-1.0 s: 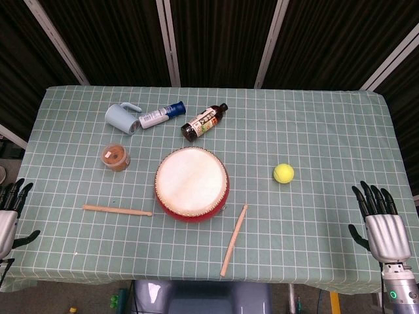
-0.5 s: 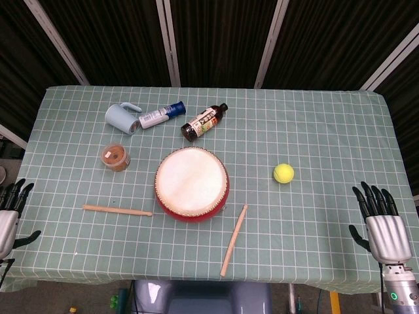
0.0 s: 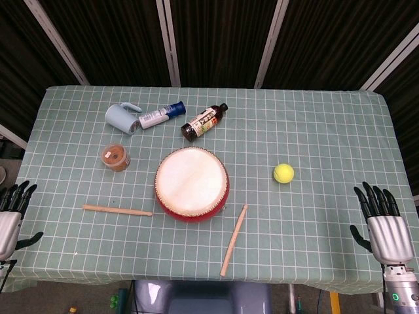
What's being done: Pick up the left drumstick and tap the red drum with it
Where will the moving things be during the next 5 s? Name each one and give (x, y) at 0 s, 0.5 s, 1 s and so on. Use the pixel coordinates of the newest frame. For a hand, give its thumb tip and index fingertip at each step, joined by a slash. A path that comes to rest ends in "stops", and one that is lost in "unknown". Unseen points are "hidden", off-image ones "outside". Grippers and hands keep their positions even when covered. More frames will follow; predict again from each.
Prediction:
wooden drumstick: (118, 210) (118, 210) (118, 210) (118, 210) (118, 211) (122, 209) (134, 194) (147, 171) (142, 182) (145, 174) (142, 168)
left hand: (43, 233)/(36, 185) (62, 224)/(65, 202) (84, 217)/(87, 203) (98, 212)/(100, 201) (101, 212)/(103, 205) (106, 208)/(107, 202) (116, 191)/(117, 185) (125, 170)/(126, 164) (125, 183)/(125, 178) (126, 175)/(126, 169) (124, 170)/(123, 165)

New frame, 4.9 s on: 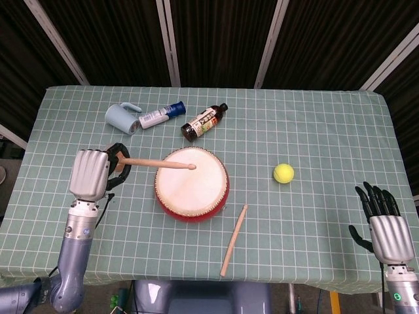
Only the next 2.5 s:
wooden drumstick: (147, 163) (121, 190) (125, 192) (107, 217) (124, 220) (127, 216)
left hand: (128, 165)/(128, 159) (105, 192)/(103, 187) (107, 193)/(106, 188) (90, 215)/(91, 209) (85, 217)/(90, 181) (54, 234)/(48, 187)

